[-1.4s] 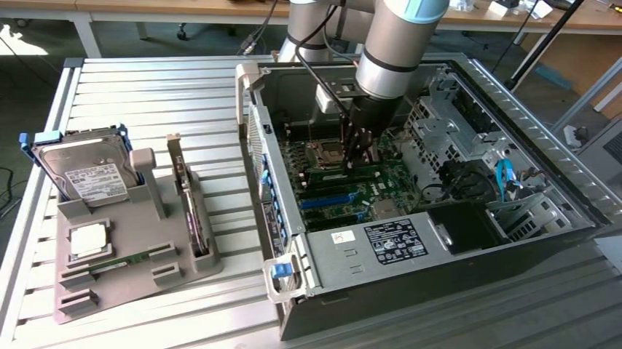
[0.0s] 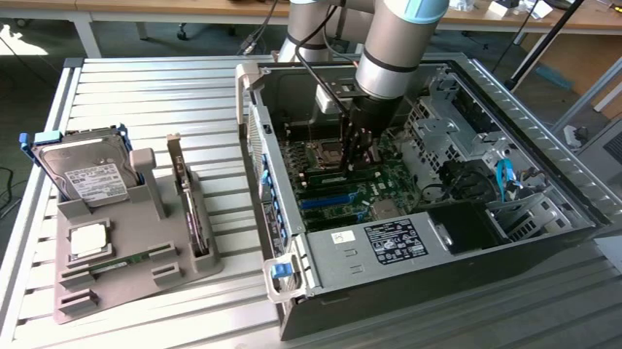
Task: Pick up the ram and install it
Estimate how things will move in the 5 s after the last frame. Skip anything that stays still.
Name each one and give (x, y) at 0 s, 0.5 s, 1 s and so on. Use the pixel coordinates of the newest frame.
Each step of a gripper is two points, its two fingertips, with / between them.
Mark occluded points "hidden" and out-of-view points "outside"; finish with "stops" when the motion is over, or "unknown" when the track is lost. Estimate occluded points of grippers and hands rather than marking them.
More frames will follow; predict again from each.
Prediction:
gripper: (349, 162)/(353, 169) (350, 161)/(353, 168) (351, 156)/(355, 163) (352, 153)/(356, 160) (353, 153)/(354, 156) (353, 153)/(353, 153) (355, 153)/(355, 153) (359, 153)/(359, 153) (361, 152)/(361, 153) stops

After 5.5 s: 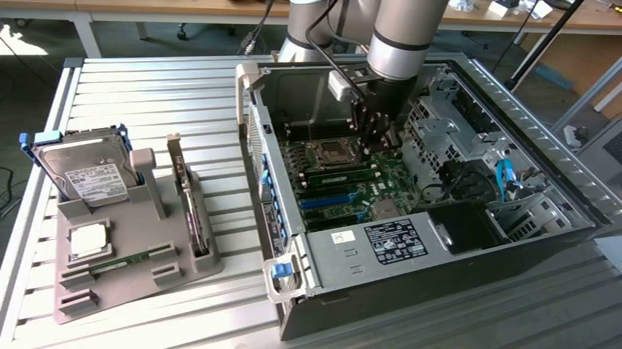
gripper: (367, 152)/(368, 152) (368, 152)/(368, 152) (368, 152)/(368, 152) (373, 152)/(373, 152) (378, 153)/(378, 153) (380, 155)/(381, 156) (378, 162)/(378, 163) (377, 164)/(377, 164) (378, 161)/(379, 161) (377, 160)/(378, 160) (364, 162)/(364, 162)

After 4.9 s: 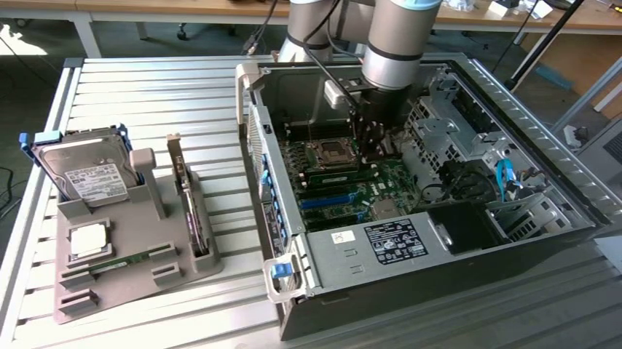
gripper: (366, 162)/(366, 162) (355, 163)/(355, 163) (344, 165)/(344, 165) (343, 165)/(343, 165) (343, 165)/(343, 166) (342, 166)/(342, 167) (342, 167)/(342, 168) (342, 168)/(342, 168) (341, 169)/(341, 169) (341, 170)/(341, 170) (343, 165)/(343, 165)

